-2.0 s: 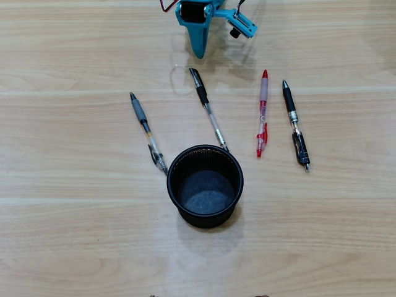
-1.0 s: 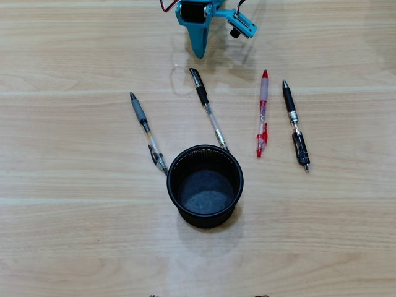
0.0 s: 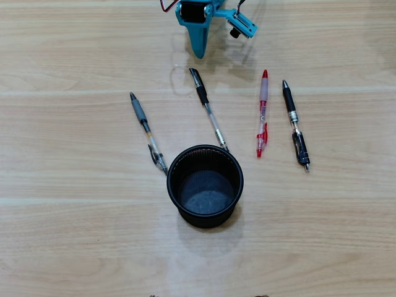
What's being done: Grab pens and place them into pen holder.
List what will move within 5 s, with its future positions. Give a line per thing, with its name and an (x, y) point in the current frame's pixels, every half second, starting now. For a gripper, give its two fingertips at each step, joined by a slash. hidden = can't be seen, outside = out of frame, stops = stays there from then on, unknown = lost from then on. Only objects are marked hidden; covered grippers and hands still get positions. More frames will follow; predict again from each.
gripper: (200, 59)/(200, 59) (200, 59)/(200, 59) (200, 59)/(200, 59) (200, 59)/(200, 59) (200, 59)/(200, 59) (194, 59)/(194, 59) (174, 61)/(174, 61) (172, 76)/(172, 76) (157, 118)/(150, 126) (150, 123)/(135, 131) (148, 117)/(144, 118)

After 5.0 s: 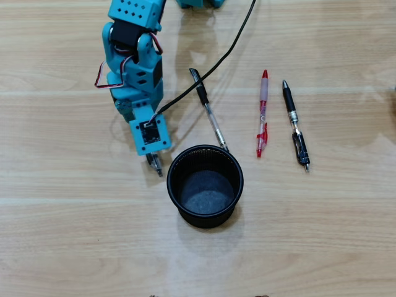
clear pen with grey grip: (145, 134) (110, 100) (109, 100) (218, 149) (216, 158) (214, 168) (213, 175) stops
gripper: (148, 117)/(144, 118) (112, 92)/(108, 93) (111, 94)/(106, 94) (219, 147)/(213, 148) (222, 191)/(217, 191) (217, 191)/(204, 192) (205, 172)/(193, 173) (196, 72)/(188, 78) (209, 81)/(204, 89) (213, 95)/(205, 101) (212, 90)/(205, 95)

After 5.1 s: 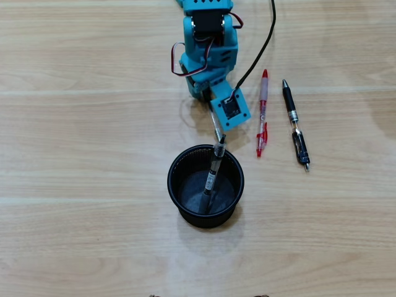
clear pen with black cap: (212, 111) (210, 99) (209, 118) (209, 159) (208, 185) (205, 200) (209, 198) stops
gripper: (213, 91)/(205, 96) (210, 92)/(207, 93) (207, 92)/(203, 93) (201, 144)/(197, 144) (202, 192)/(197, 193) (202, 194)/(192, 195) (201, 160)/(190, 161) (212, 57)/(205, 61) (252, 80)/(244, 85) (266, 85)/(249, 93) (276, 100)/(260, 107)

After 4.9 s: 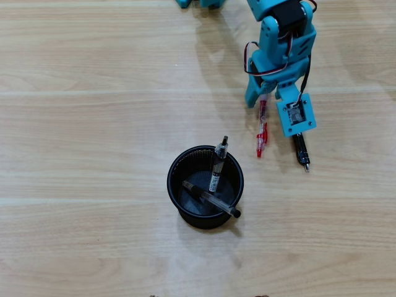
red pen: (262, 113) (262, 113) (269, 114) (268, 116) (297, 119) (250, 150) (221, 190) (196, 201) (204, 202) stops
gripper: (278, 99)/(261, 106) (274, 100)/(258, 107) (272, 109)/(265, 112) (271, 114)/(268, 116) (295, 123)/(291, 125) (240, 163)/(236, 163) (226, 194)/(222, 195) (222, 196)/(212, 198) (243, 134)/(233, 137) (286, 89)/(282, 95) (303, 95)/(287, 107)

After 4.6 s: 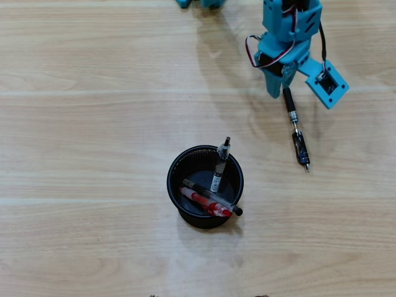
black pen with silver band: (296, 126) (296, 126) (296, 126) (305, 124) (331, 132) (302, 156) (239, 183) (203, 195) (194, 196) (190, 195) (186, 194)
gripper: (288, 88)/(283, 94) (306, 99)/(290, 112) (304, 103)/(287, 115) (308, 107)/(304, 109) (316, 117)/(313, 119) (281, 145)/(276, 147) (219, 176)/(213, 176) (198, 191)/(192, 191) (199, 191)/(188, 192) (207, 135)/(197, 136) (212, 58)/(209, 62)

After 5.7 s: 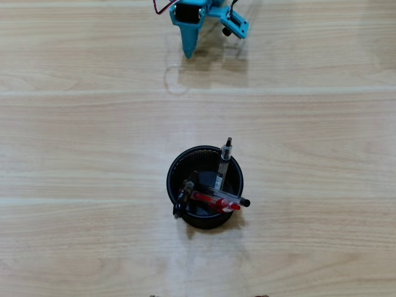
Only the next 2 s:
gripper: (193, 50)/(192, 55) (203, 53)/(203, 57) stops

